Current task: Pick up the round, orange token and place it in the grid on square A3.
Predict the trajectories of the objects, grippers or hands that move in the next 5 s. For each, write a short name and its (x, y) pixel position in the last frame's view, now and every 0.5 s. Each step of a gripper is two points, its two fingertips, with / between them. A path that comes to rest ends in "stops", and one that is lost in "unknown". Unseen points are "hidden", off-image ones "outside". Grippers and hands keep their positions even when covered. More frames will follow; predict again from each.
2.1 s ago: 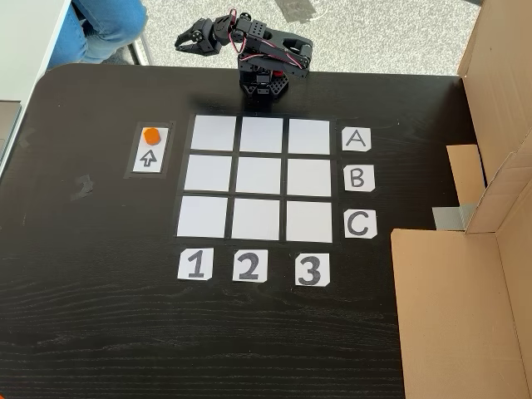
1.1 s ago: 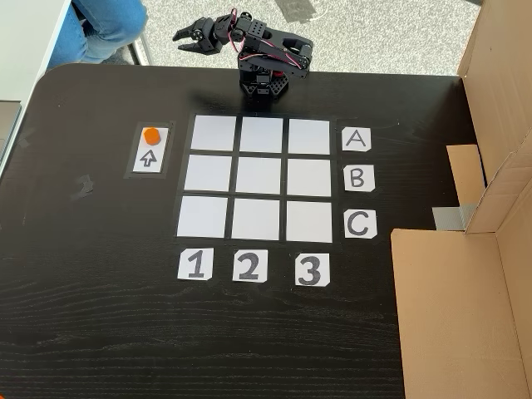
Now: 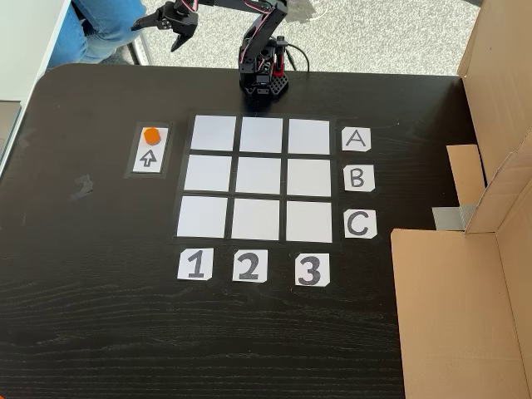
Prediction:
round orange token: (151, 136) (151, 136) (151, 136) (151, 136) (151, 136) (151, 136) (151, 136) (149, 134) (145, 133) (146, 121) (171, 119)
gripper: (172, 48)/(133, 36) (163, 53)/(111, 51) (161, 70)/(112, 81) (156, 82)/(114, 105) (156, 98)/(129, 132) (156, 114)/(136, 151) (159, 121)/(141, 159) (157, 125)/(140, 162) (153, 133)/(149, 141) (145, 116)/(142, 124) (171, 115)/(173, 122)

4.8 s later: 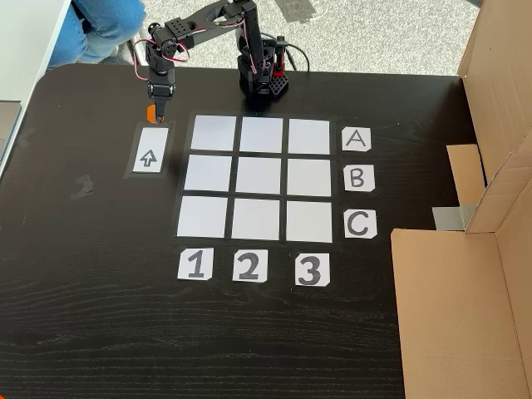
round orange token: (155, 114) (196, 126) (258, 125) (294, 121) (301, 124) (303, 129) stops
gripper: (158, 112)/(158, 120) (196, 124)/(201, 131) (256, 126)/(267, 129) (291, 119)/(302, 119) (293, 121)/(304, 122) (297, 128)/(307, 129) (294, 123)/(338, 132) (292, 121)/(339, 130) (235, 108)/(259, 121) (153, 38)/(152, 36) (160, 33)/(159, 32)

